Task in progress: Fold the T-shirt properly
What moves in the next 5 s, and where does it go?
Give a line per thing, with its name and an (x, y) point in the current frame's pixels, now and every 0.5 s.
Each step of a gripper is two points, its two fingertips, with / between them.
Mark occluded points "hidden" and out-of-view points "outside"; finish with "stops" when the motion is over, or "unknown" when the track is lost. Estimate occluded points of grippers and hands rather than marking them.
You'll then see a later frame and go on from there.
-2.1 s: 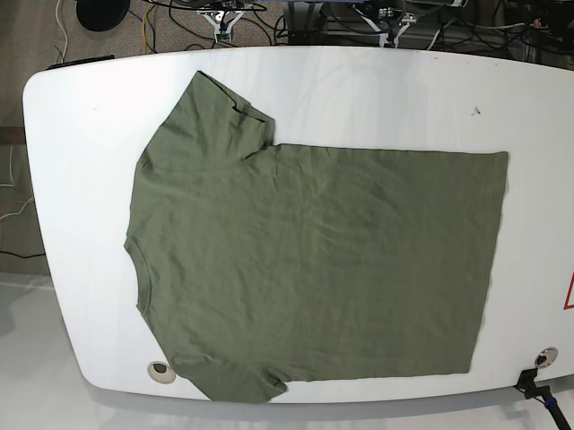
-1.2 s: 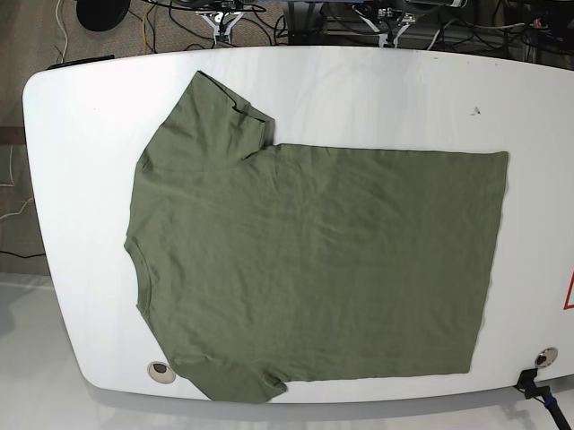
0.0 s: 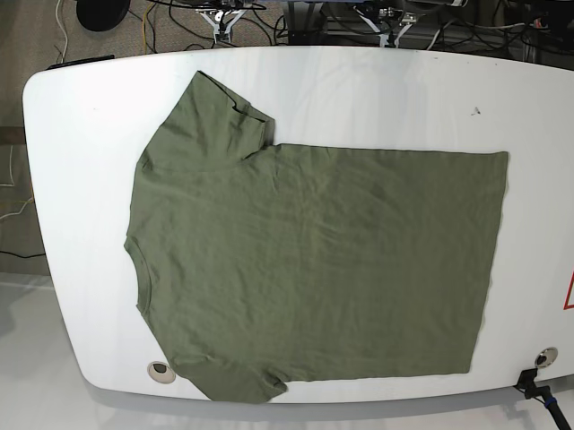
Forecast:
robot's left gripper: (381, 26)/(380, 26) (382, 27)/(382, 27) (386, 15)/(386, 15) (388, 24)/(388, 24) outside outside (452, 12)/(452, 12) (492, 69)/(491, 69) (504, 136)/(494, 131) (502, 165)/(486, 151) (470, 172)/(456, 156)
robot's right gripper: (233, 12)/(232, 12) (234, 13)/(233, 13) (231, 6)/(230, 6) (233, 7)/(233, 7) outside outside outside (143, 68)/(142, 69) (116, 130)/(106, 131) (129, 139)/(105, 144) (134, 136)/(111, 147)

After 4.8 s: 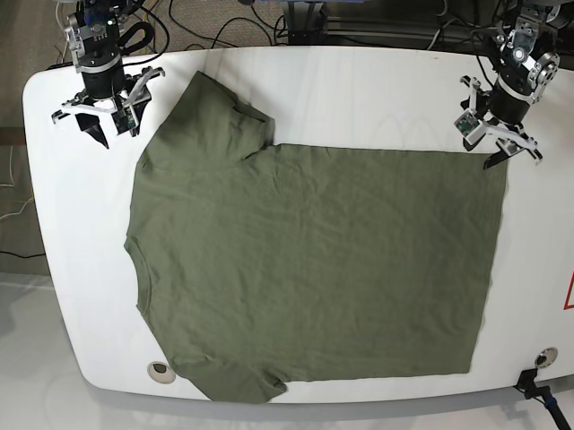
robot's left gripper: (484, 170)/(469, 153) (475, 170)/(462, 153) (493, 179)/(477, 157) (516, 186)/(497, 163) (495, 187)/(481, 164) (486, 176)/(481, 168) (457, 169)/(457, 168) (469, 166)/(468, 166) (488, 183)/(471, 165) (494, 174)/(475, 157) (506, 183)/(482, 173)
robot's right gripper: (132, 137)/(108, 146) (145, 130)/(122, 142) (214, 108)/(198, 122) (216, 111)/(200, 126) (218, 109)/(203, 124) (218, 112)/(202, 128) (225, 105)/(209, 120) (224, 108)/(208, 122) (240, 111)/(223, 125) (241, 126)/(220, 136) (191, 146)/(170, 146)

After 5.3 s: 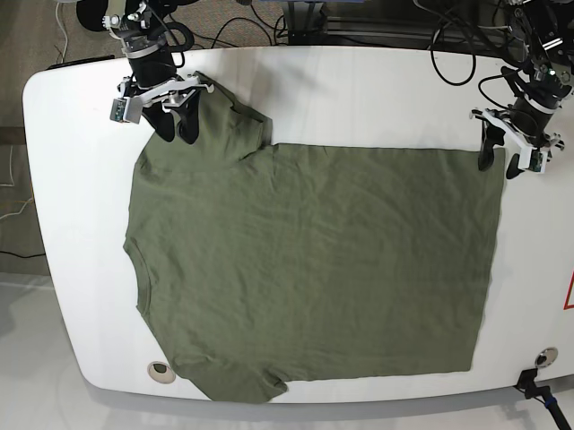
robot's left gripper: (509, 179)/(486, 171) (522, 151)/(501, 150) (525, 132)/(504, 133) (526, 143)/(506, 144) (527, 144)/(507, 145) (529, 154)/(508, 155) (522, 162)/(503, 164) (518, 154)/(501, 160) (500, 165)/(484, 170) (490, 172)/(481, 175) (478, 176)/(477, 176)
robot's right gripper: (189, 146)/(171, 143) (170, 117)/(159, 111) (184, 100)/(177, 91) (192, 92)/(186, 83) (197, 112)/(191, 104) (205, 105)/(205, 105) stops

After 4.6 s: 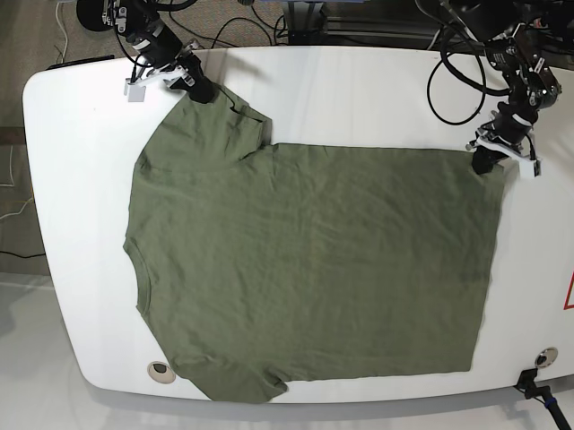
olive green T-shirt: (301, 252) (300, 252) (306, 224) (306, 224) (306, 225) (310, 240) (311, 249) (311, 255) stops
robot's left gripper: (485, 175)/(484, 175) (479, 169)/(479, 169) (478, 131)/(477, 131) (492, 137)/(491, 137) (476, 183)/(475, 183) (471, 218)/(471, 218) (477, 220)/(477, 220) (489, 242)/(489, 242) (482, 252)/(481, 252) (503, 250)/(482, 250) (510, 236)/(481, 228)
robot's right gripper: (206, 106)/(205, 106) (205, 107)/(205, 106) (200, 74)/(200, 74) (189, 100)/(189, 100) (184, 159)/(184, 159) (172, 207)/(172, 207) (169, 240)/(169, 240) (166, 247)/(166, 247) (165, 249)/(164, 249) (164, 246)/(151, 238) (152, 215)/(123, 215)

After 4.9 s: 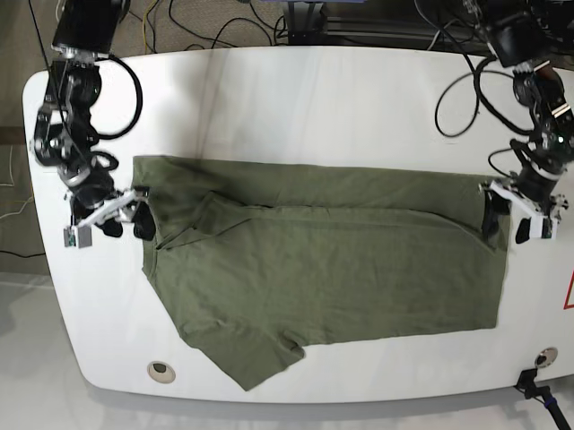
olive green T-shirt: (311, 256) (312, 256) (312, 256) (312, 256) (312, 256) (311, 256) (311, 256) (312, 252) (314, 228) (316, 205) (313, 181)
robot's left gripper: (516, 244)/(488, 239) (499, 209)/(469, 200) (498, 203)/(468, 194) (498, 202)/(468, 193) (505, 193)/(477, 188) (523, 200)/(495, 200) (522, 194)/(496, 196) (515, 194)/(500, 196) (507, 185)/(506, 185) (506, 128)/(505, 128) (505, 102)/(503, 101)
robot's right gripper: (152, 233)/(127, 229) (162, 178)/(132, 181) (156, 168)/(128, 169) (159, 172)/(131, 173) (147, 170)/(145, 170) (148, 170)/(146, 170) (150, 169)/(148, 169) (150, 169)/(148, 169) (151, 156)/(149, 156) (151, 105)/(149, 105) (142, 85)/(140, 85)

